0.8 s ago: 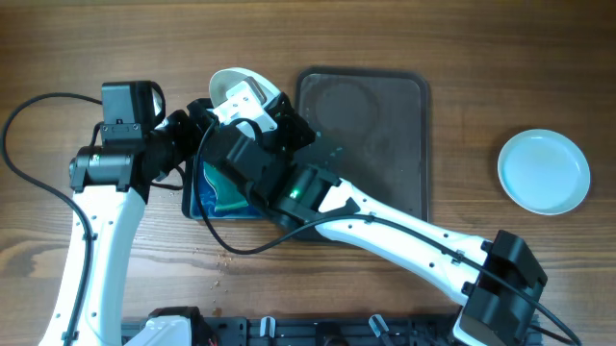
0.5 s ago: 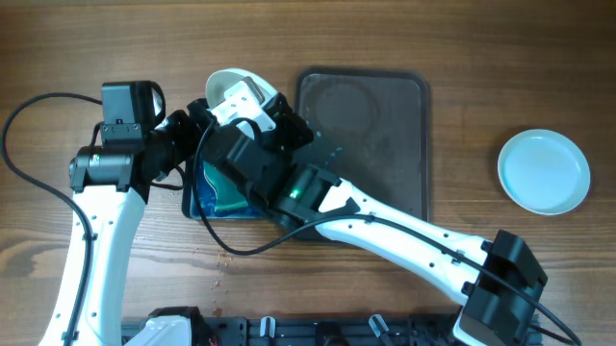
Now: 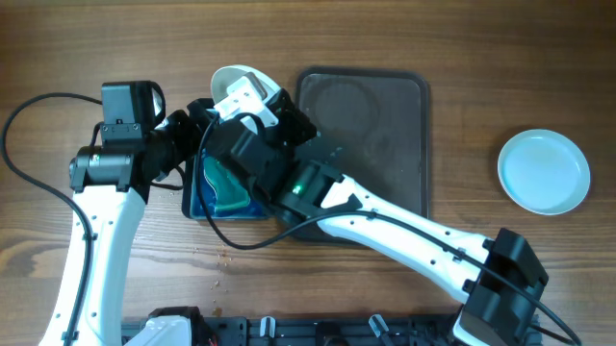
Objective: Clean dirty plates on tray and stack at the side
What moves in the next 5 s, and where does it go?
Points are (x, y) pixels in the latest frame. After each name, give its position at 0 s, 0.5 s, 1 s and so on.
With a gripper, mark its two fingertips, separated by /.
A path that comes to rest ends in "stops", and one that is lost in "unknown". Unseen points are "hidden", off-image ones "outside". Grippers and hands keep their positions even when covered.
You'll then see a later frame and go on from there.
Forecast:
white plate: (251, 101) (280, 104) (477, 114) (549, 139) (541, 160) stops
robot's right gripper: (283, 92)/(284, 92) (332, 90)/(333, 90) (566, 113)/(566, 113) (567, 188)/(569, 194) (567, 137)/(579, 155) (429, 181)/(475, 161) (426, 182)/(474, 159) (391, 212)/(435, 166) (382, 225)/(423, 188) (379, 216)/(421, 180) (379, 216)/(421, 180)

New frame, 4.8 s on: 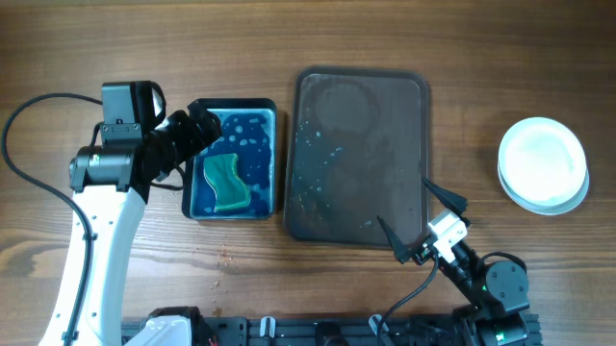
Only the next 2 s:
robot's left gripper: (178, 149)/(216, 121) (183, 161)/(224, 136) (180, 171)/(228, 179) (195, 176)/(242, 191) (203, 182)/(247, 194)

